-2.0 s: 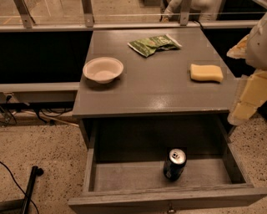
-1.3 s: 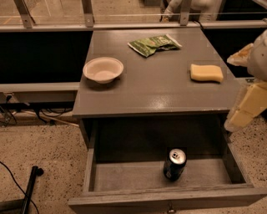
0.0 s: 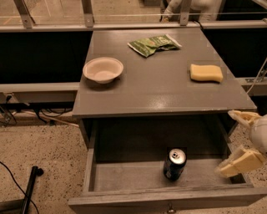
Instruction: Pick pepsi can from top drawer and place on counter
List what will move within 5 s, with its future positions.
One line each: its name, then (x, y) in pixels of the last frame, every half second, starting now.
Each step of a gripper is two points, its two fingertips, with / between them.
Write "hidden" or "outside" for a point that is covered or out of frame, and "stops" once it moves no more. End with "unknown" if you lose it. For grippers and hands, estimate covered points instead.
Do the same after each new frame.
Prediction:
blue pepsi can: (175, 165) (175, 165) (175, 165) (175, 165) (175, 165) (175, 165) (175, 165) (174, 161) (174, 160) (175, 158) (176, 156)
white gripper with yellow fingers: (217, 172)/(229, 113) (202, 167)/(216, 112) (192, 166)/(209, 114) (187, 168)/(204, 117) (183, 170)/(199, 119) (178, 172)/(193, 122) (173, 173)/(186, 124) (169, 166)/(177, 134) (167, 169)/(176, 136) (169, 165)/(177, 138) (171, 161)/(177, 140)

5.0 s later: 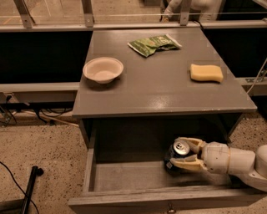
blue pepsi can: (176, 156) (192, 151) (211, 139) (225, 118) (208, 89) (180, 69) (151, 70) (144, 76) (142, 77) stops
white gripper with yellow fingers: (171, 161)/(177, 140) (185, 159)/(192, 134) (203, 149)/(210, 121) (216, 128)/(224, 98) (201, 96)/(206, 67) (174, 73)/(178, 47) (144, 72)/(150, 48) (138, 77)/(144, 57) (135, 77)/(142, 59) (134, 78)/(143, 58) (136, 82)/(147, 55)

